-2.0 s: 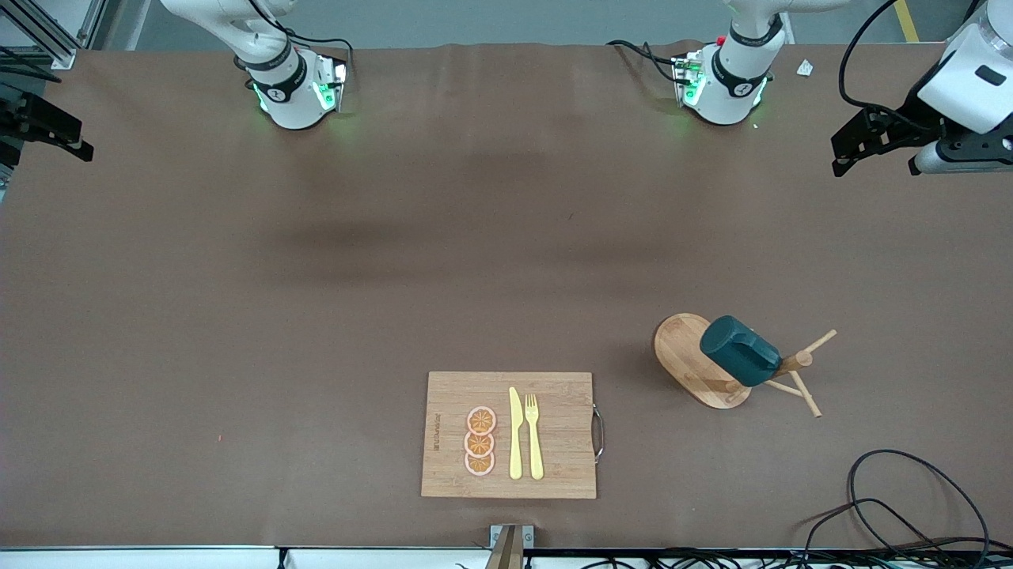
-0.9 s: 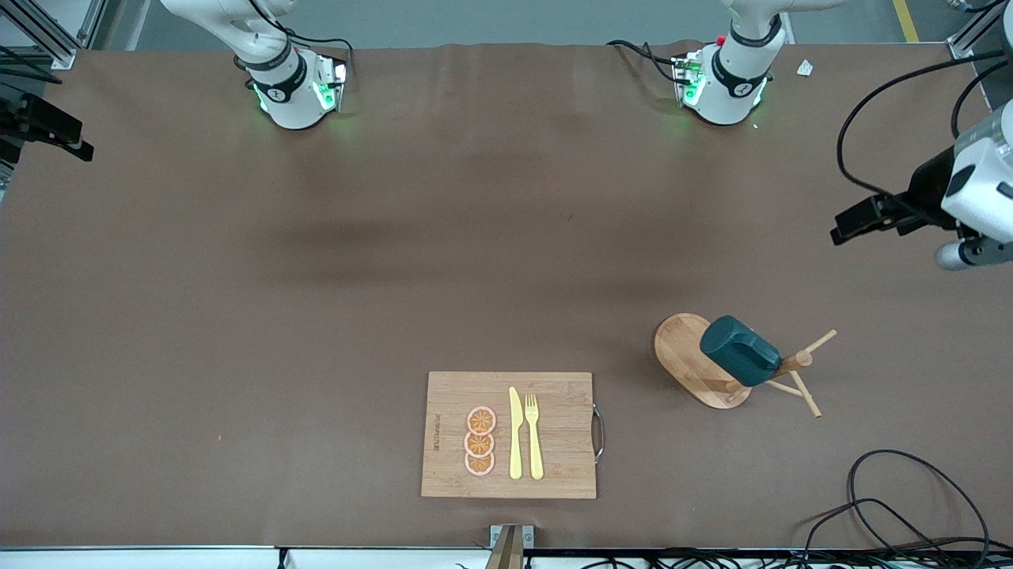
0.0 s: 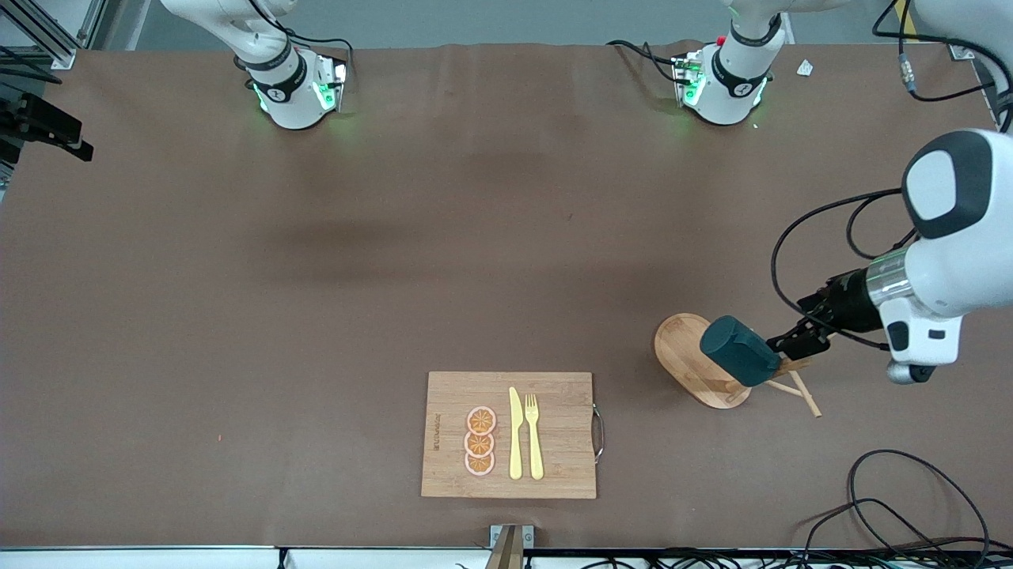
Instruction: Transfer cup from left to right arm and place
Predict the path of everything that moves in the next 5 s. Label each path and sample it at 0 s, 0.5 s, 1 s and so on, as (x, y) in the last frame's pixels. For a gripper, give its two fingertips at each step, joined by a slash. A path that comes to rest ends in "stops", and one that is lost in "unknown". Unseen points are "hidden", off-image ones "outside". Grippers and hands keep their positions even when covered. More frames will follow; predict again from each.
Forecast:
dark teal cup: (739, 349) (739, 349) (739, 349) (736, 354) (735, 354) (737, 347) (722, 337) (644, 317) (567, 298) (499, 278) (453, 265)
robot's left gripper: (772, 346)/(799, 309) (751, 366)/(773, 326) (738, 371)/(759, 331) (728, 375)/(748, 335) (727, 375)/(746, 336) (728, 373)/(745, 337) (734, 351)/(753, 315) (669, 312)/(693, 276) (557, 291)/(592, 264) (468, 267)/(510, 258) (429, 264)/(471, 264)

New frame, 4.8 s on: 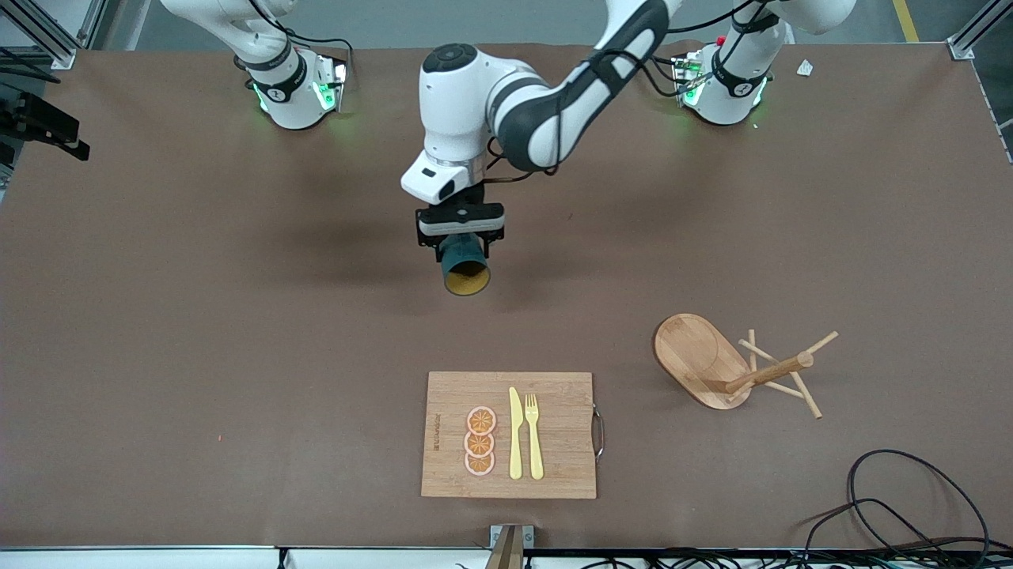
dark teal cup: (464, 266) (432, 264) (415, 267) (416, 263) stops
robot's left gripper: (440, 259)/(482, 255) (415, 260)/(453, 266) (400, 265)/(435, 276) (403, 262)/(436, 273) (411, 246)/(446, 257) (423, 209)/(461, 210) (445, 178)/(483, 164) (476, 181)/(518, 158) (579, 270)/(623, 238) (684, 317)/(735, 286) (757, 297)/(816, 275)
robot's right gripper: (14, 157)/(85, 154) (14, 157)/(85, 154) (14, 156)/(85, 153) (16, 159)/(86, 157) (15, 166)/(85, 163) (28, 205)/(94, 204) (40, 229)/(101, 231) (107, 229)/(159, 249) (231, 235)/(270, 266) (342, 227)/(371, 260) (384, 216)/(410, 248)

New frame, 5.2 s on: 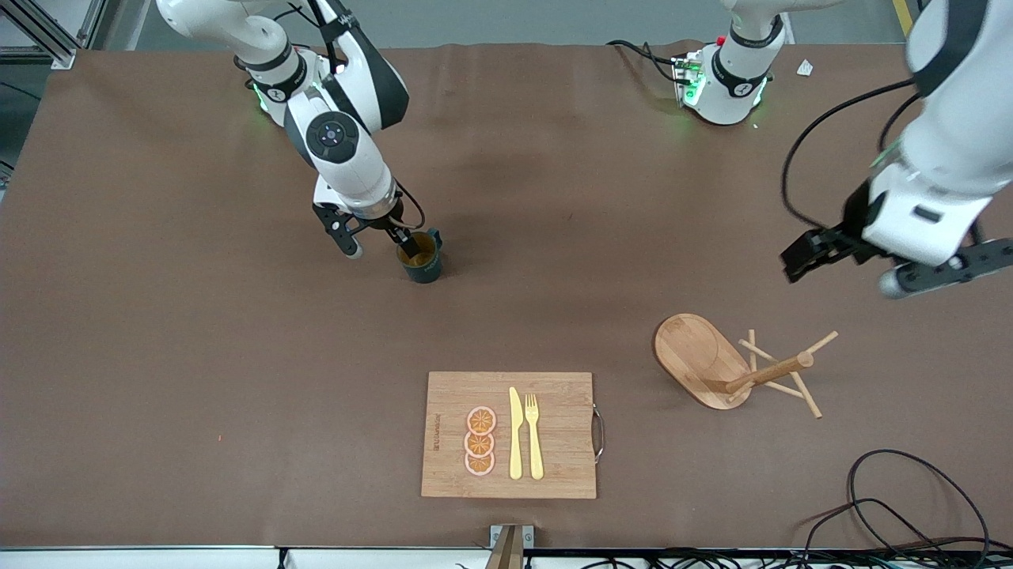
dark teal cup: (419, 256) (419, 256) (419, 256) (419, 258) (370, 273) (322, 287) (278, 296) (243, 305) (222, 309) (213, 310) (212, 310)
robot's left gripper: (791, 276)/(852, 259) (865, 205)/(933, 200) (845, 168)/(913, 165) (848, 163)/(916, 159) (851, 165)/(918, 158) (851, 169)/(917, 162) (853, 173)/(919, 165) (858, 178)/(925, 170) stops
robot's right gripper: (387, 219)/(411, 251) (398, 224)/(420, 255) (405, 233)/(414, 249) (410, 243)/(411, 244) (375, 266)/(377, 266) (309, 291)/(310, 291) (251, 302)/(252, 301) (222, 318)/(223, 317) (200, 323)/(201, 322) (190, 324)/(193, 321) (169, 334)/(193, 308)

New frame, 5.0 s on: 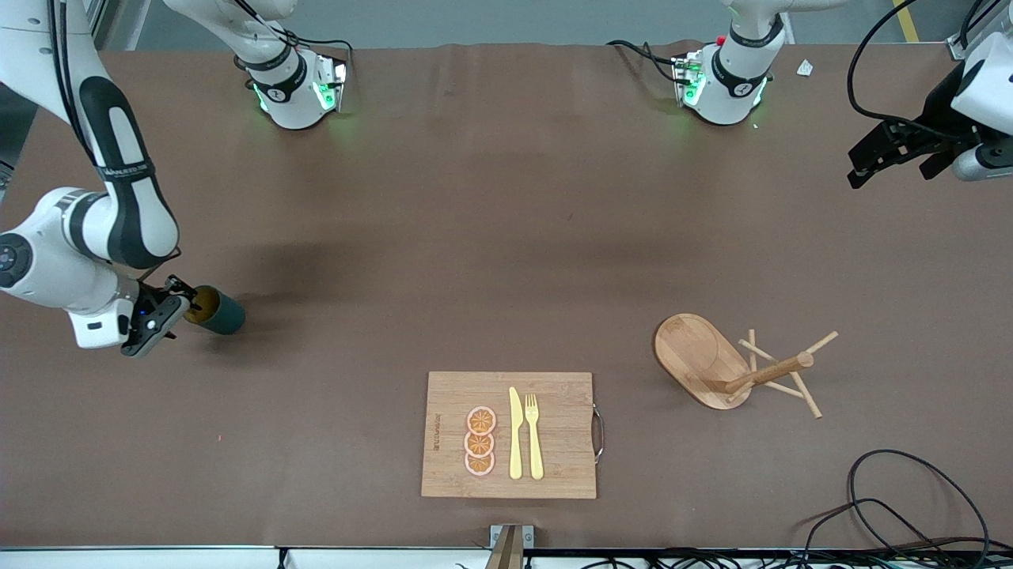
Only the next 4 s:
robot's right gripper: (171, 334)/(194, 309) (124, 324)/(166, 296) (85, 286)/(139, 270) (66, 237)/(128, 230) (39, 233)/(105, 226) (43, 225)/(107, 225) (20, 210)/(87, 211) outside/(66, 189) unknown

